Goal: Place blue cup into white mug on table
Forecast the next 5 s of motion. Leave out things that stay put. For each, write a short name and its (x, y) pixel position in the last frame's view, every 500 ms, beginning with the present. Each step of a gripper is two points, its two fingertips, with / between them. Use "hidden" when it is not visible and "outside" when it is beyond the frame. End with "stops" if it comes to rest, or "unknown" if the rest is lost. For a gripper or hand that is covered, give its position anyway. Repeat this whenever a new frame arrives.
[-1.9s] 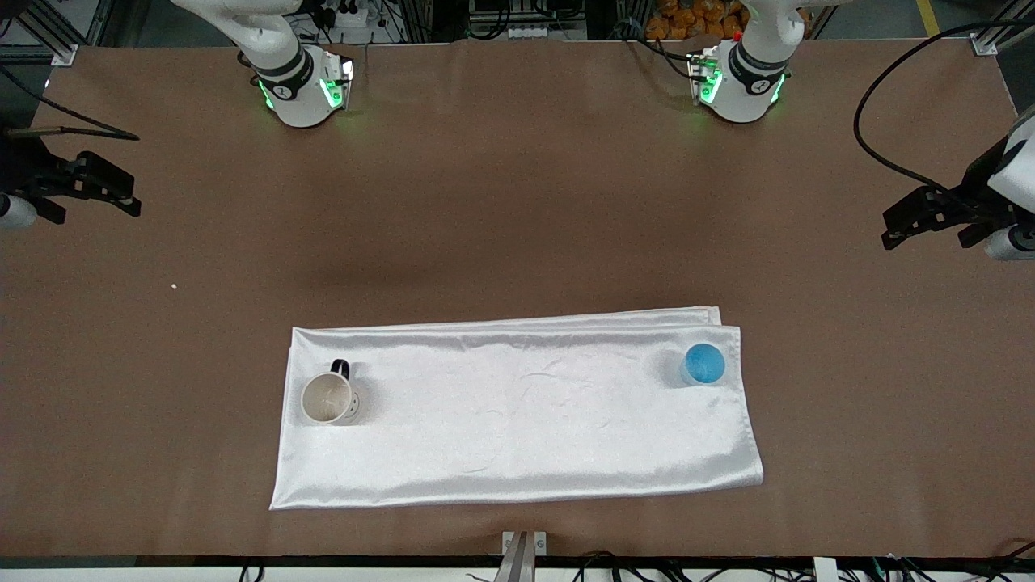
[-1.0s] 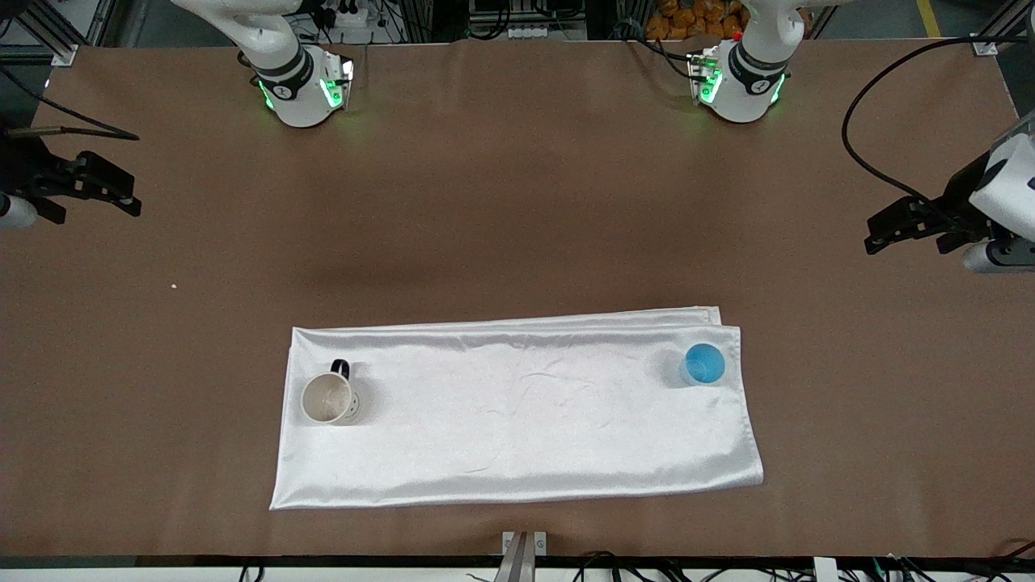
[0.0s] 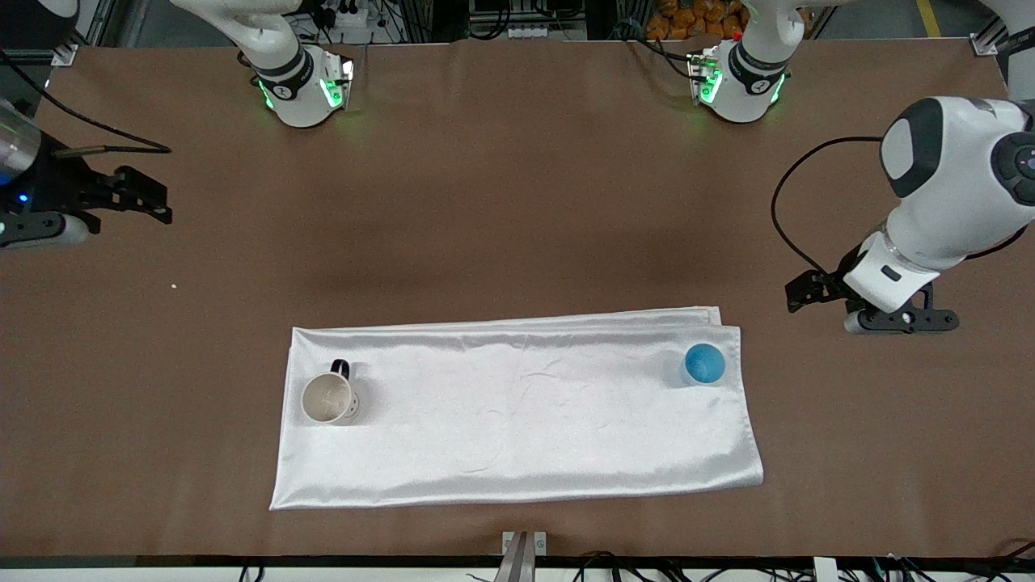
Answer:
white mug with black handle: (332, 396) (332, 396) (332, 396) (332, 396) (332, 396) (332, 397) (332, 403) (331, 411) (336, 409) (363, 377) (403, 329)
blue cup: (702, 365) (702, 365) (702, 365) (702, 365) (703, 364) (707, 361) (707, 362) (709, 364) (715, 369) (713, 358) (704, 335)
robot's left gripper: (792, 309)/(845, 309) (748, 341)/(796, 341) (723, 358)/(769, 359) (715, 364)/(757, 365) (709, 362)/(741, 363) (719, 364)/(721, 364) (720, 364)/(721, 364) (722, 366)/(723, 366) (730, 373)/(732, 373) (738, 369)/(740, 369) (722, 343)/(724, 343)
robot's right gripper: (102, 226)/(168, 217) (214, 279)/(270, 268) (274, 302)/(323, 290) (319, 338)/(363, 325) (319, 360)/(363, 347) (308, 376)/(352, 364) (307, 392)/(350, 382) (327, 391)/(337, 389) (333, 390)/(337, 389) (366, 355)/(371, 354) (403, 304)/(407, 304)

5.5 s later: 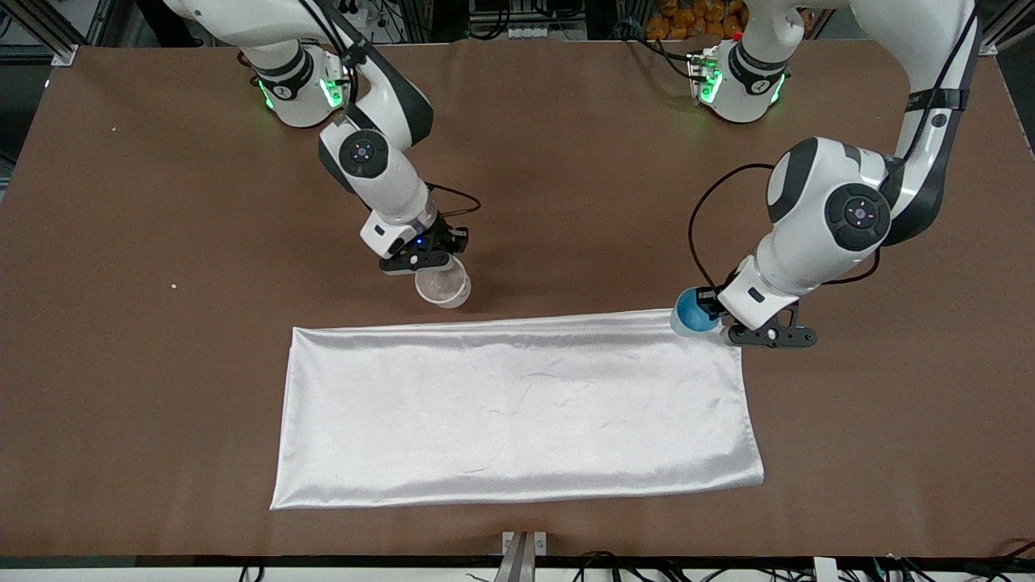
white mug with black handle: (443, 281) (463, 263) (478, 251) (472, 262) stops
blue cup: (695, 312) (681, 307) (671, 303) (676, 306) (679, 307) (681, 315) (624, 301) (561, 265) (506, 228) (479, 231) (474, 244)
robot's left gripper: (712, 316)/(713, 316) (688, 303)/(690, 303) (686, 306)/(688, 306) (693, 309)/(694, 309) (695, 310)/(697, 310) (697, 318)/(699, 318) (642, 303)/(644, 303) (578, 267)/(580, 267) (523, 229)/(525, 230) (492, 230)/(493, 231) (487, 241)/(489, 242)
robot's right gripper: (446, 257)/(451, 257) (483, 228)/(487, 228) (482, 227)/(486, 227) (477, 241)/(480, 241) (468, 245)/(489, 246) (450, 227)/(493, 228) (402, 252)/(450, 252) (285, 301)/(334, 301) (266, 296)/(314, 296) (242, 274)/(295, 275) (220, 263)/(275, 262)

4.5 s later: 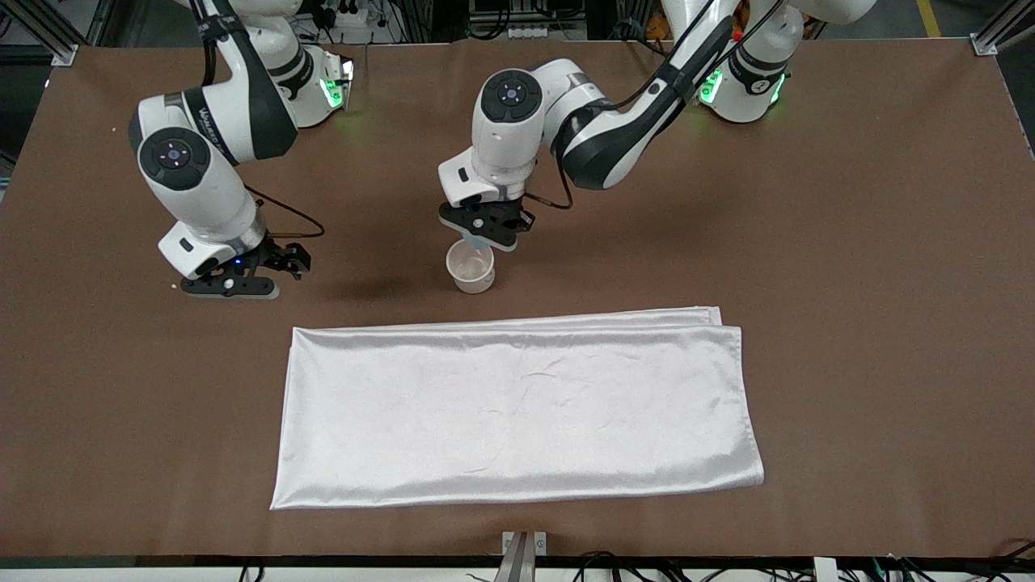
blue cup: (479, 231) (474, 244) (472, 255) (471, 264) stops
robot's left gripper: (492, 230)/(493, 231) (487, 241)/(489, 242) (485, 251)/(487, 252) (474, 252)/(494, 260) (530, 267)/(585, 277) (729, 301)/(793, 289) (853, 326)/(911, 301) (857, 314)/(922, 296) (860, 294)/(926, 285) (869, 267)/(937, 258) (873, 264)/(941, 254)
robot's right gripper: (242, 274)/(295, 275) (220, 263)/(275, 262) (190, 250)/(250, 250) (138, 239)/(202, 232) (100, 211)/(171, 204) (93, 212)/(165, 205) (83, 229)/(149, 223) (85, 234)/(149, 228) (70, 229)/(139, 225) (69, 224)/(138, 220) (64, 221)/(134, 217)

